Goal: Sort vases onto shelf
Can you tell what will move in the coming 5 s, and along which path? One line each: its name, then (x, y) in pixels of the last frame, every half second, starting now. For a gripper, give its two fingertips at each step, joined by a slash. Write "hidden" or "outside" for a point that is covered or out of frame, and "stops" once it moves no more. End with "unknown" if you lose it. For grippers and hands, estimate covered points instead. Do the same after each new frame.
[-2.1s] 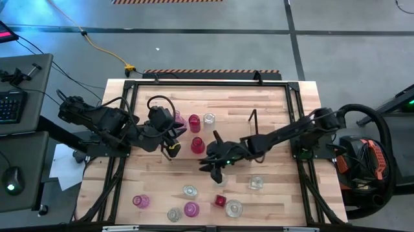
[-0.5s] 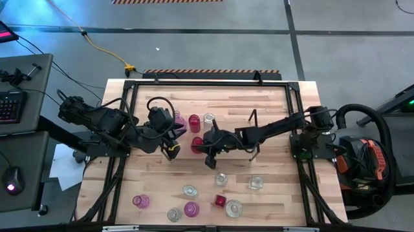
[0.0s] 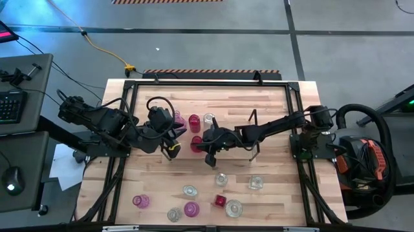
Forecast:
robot's left gripper: (184, 125)/(187, 129) (184, 125)/(187, 129) (184, 128)/(187, 132) (178, 159)/(180, 163) (156, 202)/(157, 207) (134, 214)/(138, 223) (129, 195)/(134, 204) (137, 175)/(142, 184) (135, 181)/(139, 188) (132, 194)/(136, 202) (133, 195)/(137, 202)
robot's right gripper: (197, 147)/(197, 147) (197, 145)/(197, 144) (192, 155)/(193, 155) (196, 158)/(196, 157) (206, 155)/(205, 154) (211, 166)/(211, 165) (213, 170)/(212, 169) (212, 170)/(212, 169) (213, 167)/(213, 166) stops

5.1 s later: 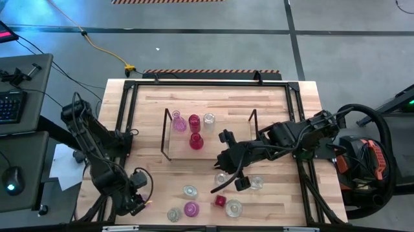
small purple glass vase: (141, 201) (141, 199) (142, 198) (146, 193) (156, 185) (170, 179) (180, 171) (178, 161) (176, 152) (176, 145) (178, 142)
robot's left gripper: (133, 194)/(137, 202) (133, 193)/(137, 200) (135, 195)/(137, 198) (139, 196)/(140, 197) (152, 183)/(153, 184) (169, 171)/(170, 172) (173, 166)/(173, 166) (176, 145)/(176, 146) (175, 143)/(175, 143) (174, 143)/(174, 144) (176, 139)/(176, 139)
robot's right gripper: (215, 168)/(215, 167) (215, 168)/(215, 167) (215, 168)/(215, 167) (215, 168)/(215, 167) (216, 168)/(216, 167) (217, 167)/(217, 166) (216, 163)/(216, 162) (213, 151)/(212, 150) stops

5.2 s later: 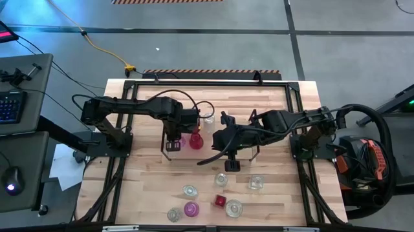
robot's left gripper: (176, 138)/(176, 139) (177, 138)/(177, 138) (176, 139)/(176, 140) (176, 137)/(176, 140) (179, 133)/(179, 137) (176, 131)/(177, 136) (181, 146)/(181, 150) (183, 151)/(183, 151) (179, 152)/(179, 152) (179, 155)/(179, 155) (180, 152)/(180, 152)
robot's right gripper: (213, 148)/(213, 147) (213, 149)/(213, 148) (213, 150)/(213, 150) (213, 150)/(213, 149) (213, 150)/(213, 149) (214, 154)/(214, 153) (211, 144)/(211, 143) (209, 141)/(210, 140) (213, 132)/(213, 132) stops

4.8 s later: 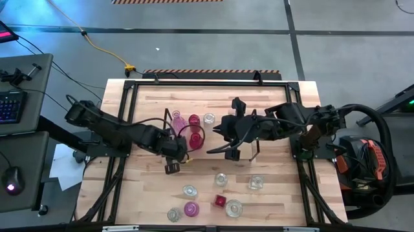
robot's left gripper: (179, 154)/(179, 154) (181, 148)/(181, 148) (181, 144)/(181, 144) (181, 142)/(181, 142) (180, 141)/(180, 141) (180, 140)/(180, 140) (180, 144)/(180, 144) (193, 139)/(193, 139) (146, 100)/(146, 100) (146, 120)/(146, 120) (155, 128)/(155, 128)
robot's right gripper: (213, 130)/(214, 129) (214, 130)/(214, 129) (214, 130)/(215, 129) (215, 130)/(215, 129) (215, 131)/(215, 130) (215, 135)/(215, 134) (215, 135)/(215, 134) (217, 128)/(217, 127) (221, 127)/(221, 127) (231, 121)/(231, 121) (235, 146)/(235, 145)

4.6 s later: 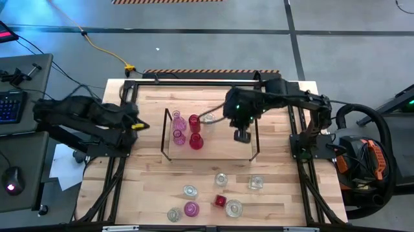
small clear glass vase: (221, 180) (221, 180) (221, 180) hidden hidden hidden hidden hidden (220, 177) (219, 167) (215, 148)
robot's right gripper: (230, 126)/(231, 125) (236, 147)/(236, 146) (226, 152)/(226, 151) (218, 172)/(218, 171) (218, 179)/(220, 173) (221, 173)/(224, 164) (221, 179)/(224, 171) (222, 181)/(224, 174) (223, 177)/(223, 176) (223, 169)/(223, 168) (218, 140)/(218, 139)

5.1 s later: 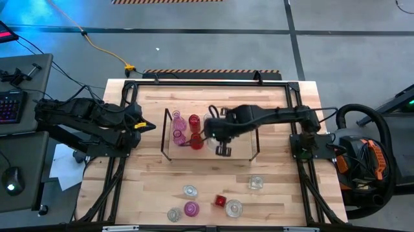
robot's right gripper: (219, 135)/(219, 135) (217, 135)/(217, 135) (214, 135)/(214, 135) (212, 135)/(212, 135) (211, 136)/(211, 135) (210, 136)/(210, 136) (211, 136)/(211, 135) (211, 137)/(210, 134) (211, 138)/(211, 135) (211, 137)/(210, 134) (209, 136)/(209, 133)

